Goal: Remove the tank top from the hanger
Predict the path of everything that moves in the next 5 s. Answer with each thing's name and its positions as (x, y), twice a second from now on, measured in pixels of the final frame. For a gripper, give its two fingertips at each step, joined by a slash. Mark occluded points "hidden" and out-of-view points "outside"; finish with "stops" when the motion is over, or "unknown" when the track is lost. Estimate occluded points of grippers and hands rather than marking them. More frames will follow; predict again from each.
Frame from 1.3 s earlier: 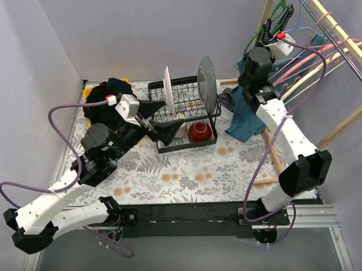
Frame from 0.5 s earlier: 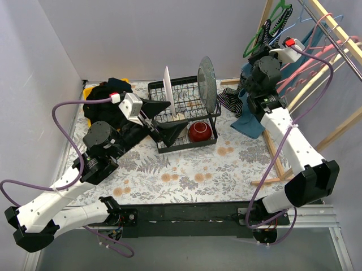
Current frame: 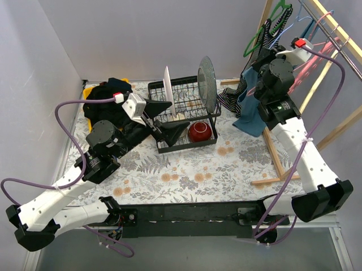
blue tank top: (265, 92) (262, 94) (260, 97) (257, 99) (256, 100) (255, 100) (240, 110) (223, 116) (208, 121) (205, 128) (199, 132)
light blue wire hanger: (290, 38) (288, 41) (286, 44) (285, 47) (286, 49) (288, 50) (273, 61) (255, 66) (239, 70) (235, 82) (228, 89)
robot's left gripper: (172, 103)/(189, 120) (195, 89)/(211, 110) (226, 74)/(242, 93) (239, 69)/(253, 88) (246, 72)/(256, 85) (254, 81)/(254, 81) (238, 80)/(238, 80) (222, 80)/(222, 80) (199, 84)/(199, 84) (195, 95)/(195, 95) (186, 97)/(190, 103)
robot's right gripper: (266, 49)/(266, 49) (269, 51)/(269, 51) (271, 51)/(271, 51) (265, 53)/(265, 53) (263, 56)/(263, 56) (261, 57)/(263, 59) (260, 53)/(273, 57) (262, 46)/(275, 47) (259, 50)/(272, 51) (247, 48)/(258, 48) (241, 52)/(241, 52)

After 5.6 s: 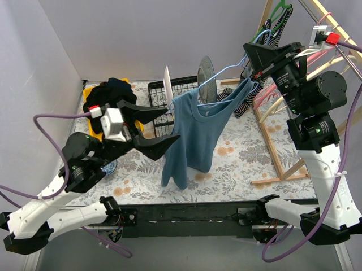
blue tank top: (198, 130) (188, 128) (173, 129) (168, 132) (166, 137) (165, 142) (160, 144) (146, 147) (123, 118) (128, 114) (116, 107)
light blue wire hanger: (224, 81) (223, 82) (221, 86) (225, 84) (230, 82) (236, 79) (237, 83) (241, 93) (240, 97) (242, 100) (245, 105)
robot's left gripper: (170, 109)/(181, 131) (190, 124)/(190, 124) (157, 121)/(157, 121) (149, 119)/(149, 119) (155, 122)/(155, 122) (152, 123)/(152, 123) (150, 119)/(150, 119) (142, 110)/(142, 110) (108, 74)/(108, 74) (105, 54)/(105, 54) (82, 58)/(82, 58)
robot's right gripper: (247, 42)/(247, 42) (252, 41)/(252, 41) (250, 55)/(250, 55) (255, 54)/(255, 54) (253, 47)/(254, 47) (259, 45)/(259, 45) (260, 41)/(259, 41) (263, 49)/(263, 49) (263, 60)/(263, 60) (266, 65)/(266, 65) (268, 70)/(268, 70)

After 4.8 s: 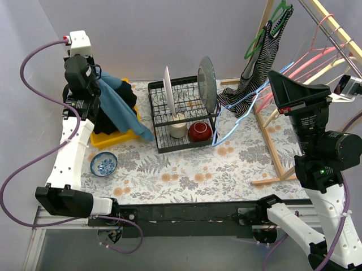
blue tank top: (118, 106) (112, 110) (106, 112) (106, 116) (110, 120) (112, 122) stops
light blue wire hanger: (245, 106) (246, 105) (247, 105) (241, 106) (236, 109) stops
robot's left gripper: (80, 59)/(80, 59) (106, 77)/(106, 77) (109, 75)/(109, 75) (100, 85)/(100, 85) (96, 108)/(104, 101) (104, 101)/(115, 96) (109, 101)/(122, 97) (101, 99)/(117, 95) (101, 91)/(112, 87) (118, 110)/(118, 110) (114, 111)/(114, 111)
robot's right gripper: (270, 68)/(270, 68) (269, 72)/(269, 72) (271, 73)/(271, 73) (263, 74)/(263, 74) (257, 77)/(257, 77) stops

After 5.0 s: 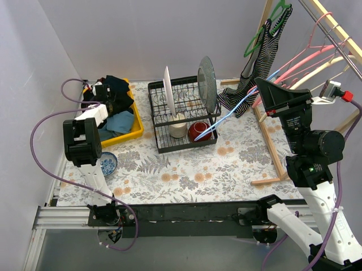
light blue wire hanger: (234, 109) (234, 109) (228, 102) (222, 96) (219, 89) (220, 81) (221, 75) (223, 68) (230, 65) (238, 63) (247, 58)
robot's left gripper: (114, 111)/(114, 111) (109, 107)/(117, 102) (115, 75)/(126, 72) (132, 87)/(138, 99) (148, 89)/(150, 102) (149, 83)/(150, 99) (149, 79)/(151, 95) (172, 77)/(176, 88) (190, 82)/(190, 82) (197, 79)/(197, 79) (204, 69)/(204, 69)
robot's right gripper: (257, 76)/(257, 76) (257, 77)/(257, 77) (248, 66)/(248, 66) (240, 52)/(240, 52) (232, 47)/(232, 47) (234, 34)/(234, 34) (230, 30)/(231, 30) (231, 30)/(231, 30) (240, 29)/(240, 29) (245, 36)/(264, 31) (289, 45)/(315, 31)

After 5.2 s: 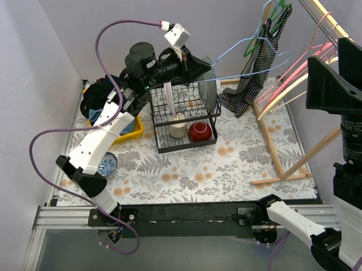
light blue wire hanger: (251, 55) (270, 54) (278, 48) (291, 50) (296, 52) (295, 52) (294, 52) (296, 52) (294, 50) stops
black and white striped tank top: (253, 72) (253, 72) (253, 72) (253, 72) (253, 72) (253, 72) (253, 72) (253, 72) (253, 72) (253, 68) (253, 64)
green plastic hanger: (268, 27) (268, 27) (268, 27) (268, 27) (268, 27) (268, 27) (268, 27) (268, 27) (267, 26) (264, 23) (261, 21)
robot's left gripper: (212, 66)/(212, 66) (236, 67)/(236, 67) (243, 57)/(243, 57) (252, 63)/(252, 63) (244, 67)/(256, 81) (204, 69)/(219, 92) (174, 93)/(190, 114) (163, 107)/(179, 127) (154, 108)/(171, 128) stops
robot's right gripper: (312, 52)/(339, 35) (330, 61)/(357, 44) (328, 65)/(355, 48) (317, 71)/(342, 54) (321, 55)/(345, 46) (250, 27)/(273, 29) (234, 42)/(250, 46) (236, 41)/(250, 47) (239, 37)/(251, 43) (245, 41)/(245, 42) (246, 36)/(247, 36)

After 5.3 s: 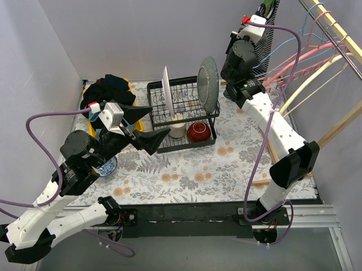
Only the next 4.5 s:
light blue wire hanger: (295, 49) (289, 48) (286, 48) (287, 46) (291, 46) stops
black and white striped tank top: (253, 61) (242, 61) (239, 66) (237, 69) (240, 68) (244, 67) (240, 69) (236, 68) (233, 59) (233, 59)
green plastic hanger: (260, 19) (251, 14) (249, 12) (249, 9) hidden (257, 6) (256, 8) (252, 11) (244, 14) (251, 19)
robot's left gripper: (153, 107)/(170, 126) (151, 106)/(169, 123) (149, 105)/(168, 121) (150, 103)/(169, 120) (151, 104)/(170, 120) (151, 104)/(169, 120) (150, 104)/(169, 120) (155, 105)/(173, 121) (158, 78)/(180, 89) (190, 47)/(213, 57)
robot's right gripper: (243, 37)/(243, 37) (234, 40)/(235, 40) (241, 35)/(241, 35) (250, 24)/(251, 24) (263, 18)/(264, 18) (258, 22)/(258, 22) (253, 26)/(254, 26) (253, 25)/(254, 25) (255, 24)/(255, 25) (273, 36)/(274, 36)

